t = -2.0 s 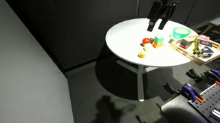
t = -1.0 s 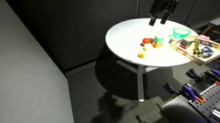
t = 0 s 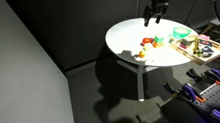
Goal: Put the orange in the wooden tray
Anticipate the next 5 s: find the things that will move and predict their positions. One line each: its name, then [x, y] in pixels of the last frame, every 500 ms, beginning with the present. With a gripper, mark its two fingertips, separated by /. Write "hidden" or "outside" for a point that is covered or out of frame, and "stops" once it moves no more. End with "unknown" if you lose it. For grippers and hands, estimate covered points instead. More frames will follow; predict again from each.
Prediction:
gripper: [157, 23]/[146, 26] [157, 28]/[147, 32] [157, 30]/[148, 35] [157, 30]/[148, 35] [157, 30]/[148, 35] [157, 31]/[148, 35] [157, 31]/[148, 35] [157, 31]/[148, 35] [157, 34]/[148, 38] [156, 40]/[147, 44] [152, 43]/[143, 47]

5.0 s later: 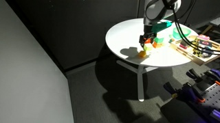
orange fruit: [142, 54] [142, 54] [142, 54] [142, 54] [143, 53] [144, 52] [145, 47] [149, 43] [157, 38] [167, 33] [175, 30]
gripper: [152, 43]/[143, 47] [148, 45]/[140, 49] [147, 47]/[140, 52] [147, 49]/[140, 54] [147, 52]/[142, 55] [147, 50]/[142, 53] [148, 46]/[143, 49] [153, 42]/[147, 45] [161, 37]/[155, 40] [172, 33]/[164, 35] [180, 31]/[172, 31]

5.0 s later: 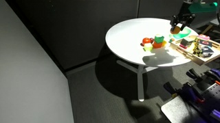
orange fruit: [175, 30] [179, 30] [183, 31] [186, 31] [186, 31] [187, 31] [194, 30] [204, 30] [214, 31] [218, 34] [219, 36]
gripper: [180, 31]/[172, 31] [189, 32]/[180, 31] [191, 32]/[182, 32] [192, 33]/[182, 32] [192, 33]/[182, 33] [192, 33]/[183, 33] [199, 32]/[190, 31] [210, 32]/[200, 30] outside/[209, 32] outside/[213, 35] outside/[216, 36]

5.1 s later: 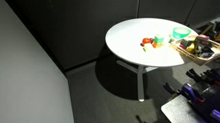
orange fruit: [219, 36] hidden hidden hidden [216, 48] [216, 51] stops
gripper: outside/[216, 37] outside/[217, 39] outside/[218, 40] outside/[218, 42] outside/[216, 41] outside/[212, 39] outside/[206, 35] [213, 32]/[199, 32] [208, 32]/[195, 32] [206, 33]/[194, 35] [207, 32]/[194, 34]

